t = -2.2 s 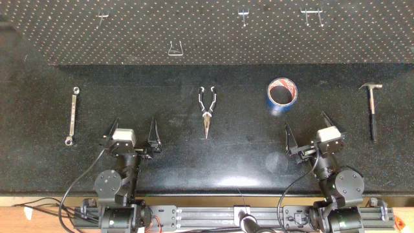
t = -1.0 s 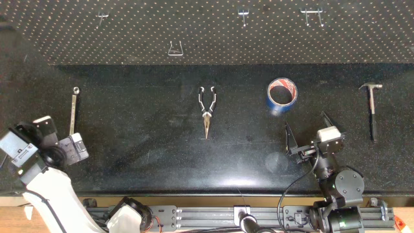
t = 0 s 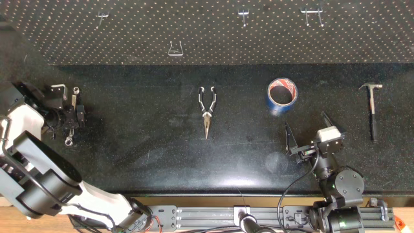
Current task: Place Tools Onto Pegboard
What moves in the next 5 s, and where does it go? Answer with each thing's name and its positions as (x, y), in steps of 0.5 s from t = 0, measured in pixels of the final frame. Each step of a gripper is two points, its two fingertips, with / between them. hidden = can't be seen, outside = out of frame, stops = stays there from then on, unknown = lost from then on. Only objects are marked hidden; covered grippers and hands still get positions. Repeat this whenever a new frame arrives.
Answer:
silver ring wrench: (73, 116) (75, 116) (76, 115) (75, 113) (72, 110) (80, 94) (82, 87) (98, 69) (101, 58) (99, 57) (97, 59)
robot's left gripper: (59, 121)/(87, 117) (66, 112)/(94, 108) (67, 117)/(92, 115) (79, 117)/(80, 116) (74, 110)/(75, 110) (82, 95)/(84, 95) (96, 108)/(97, 108) (109, 73)/(111, 73) (100, 63)/(101, 63) (103, 64)/(104, 64) (101, 67)/(103, 67)

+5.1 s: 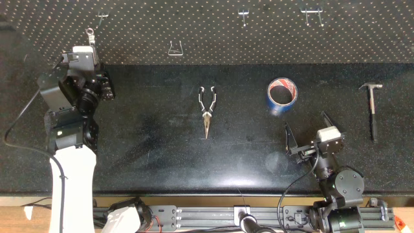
silver ring wrench: (96, 59) (100, 57) (109, 46) (114, 38) stops
robot's left gripper: (100, 64)/(102, 64) (104, 62)/(105, 62) (100, 62)/(116, 62) (93, 103)/(129, 101) (182, 95)/(212, 99) (196, 99)/(227, 96) (188, 102)/(218, 98) (189, 100)/(218, 99) (192, 102)/(220, 100) (198, 101)/(215, 100) (199, 101)/(214, 100)

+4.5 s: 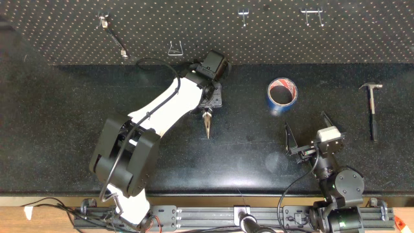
black and white pliers: (207, 111) (207, 111) (207, 108) (169, 59) (160, 40) (171, 41) (179, 43) stops
robot's left gripper: (198, 101)/(215, 100) (199, 101)/(214, 100) (199, 98)/(215, 97) (154, 50)/(173, 44) (149, 19)/(168, 14) (150, 30)/(183, 25) (95, 107)/(123, 93) (104, 126)/(131, 114) (115, 119)/(149, 118) stops
robot's right gripper: (288, 123)/(322, 114) (288, 123)/(322, 114) (288, 123)/(322, 114) (288, 123)/(322, 114) (288, 123)/(322, 114) (288, 123)/(322, 114) (288, 123)/(322, 114) (288, 123)/(322, 114) (288, 123)/(322, 114) (270, 109)/(301, 101) (256, 105)/(285, 100)

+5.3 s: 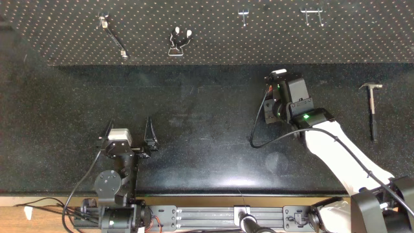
blue tape roll: (282, 95) (270, 58) (250, 29) (243, 26) stops
claw hammer with black grip: (372, 110) (372, 110) (372, 110) (372, 110) (372, 110) (372, 110) (375, 104) (381, 89) (379, 73) (339, 47) (306, 27)
robot's right gripper: (269, 102)/(271, 101) (265, 58)/(266, 58) (233, 40)/(234, 40) (248, 59)/(279, 50) (349, 124)/(382, 131) (358, 139)/(390, 138) (358, 132)/(388, 132) (373, 131)/(374, 131) (371, 79)/(372, 79) (313, 57)/(314, 57) (300, 64)/(332, 61)

